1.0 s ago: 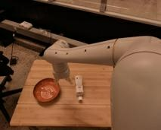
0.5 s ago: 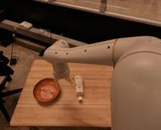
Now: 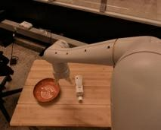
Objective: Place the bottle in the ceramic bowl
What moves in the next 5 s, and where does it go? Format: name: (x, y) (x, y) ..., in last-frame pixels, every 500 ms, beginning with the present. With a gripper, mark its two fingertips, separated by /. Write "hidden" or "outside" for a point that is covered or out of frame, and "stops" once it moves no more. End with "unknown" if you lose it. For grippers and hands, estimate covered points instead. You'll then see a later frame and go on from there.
robot's right gripper: (57, 87)/(72, 85) (57, 87)/(72, 85) (57, 87)/(72, 85) (59, 87)/(74, 85) (67, 84)/(81, 83) (69, 83)/(82, 82) (71, 86)/(83, 84) (72, 87)/(84, 85) (72, 87)/(84, 86) (73, 87)/(83, 86) (77, 86)/(78, 85)

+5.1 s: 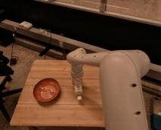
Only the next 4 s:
small white-labelled bottle: (78, 87) (69, 86) (61, 86) (58, 87) (56, 88) (56, 88) stops
red-brown ceramic bowl: (47, 90) (47, 90) (47, 90) (47, 91) (47, 91) (50, 91) (52, 91) stops
robot's right gripper: (76, 85)/(77, 85) (68, 83)/(69, 83) (58, 84)/(59, 84) (51, 86)/(52, 86) (47, 90)/(48, 89) (49, 92)/(58, 86) (46, 92)/(59, 83) stops

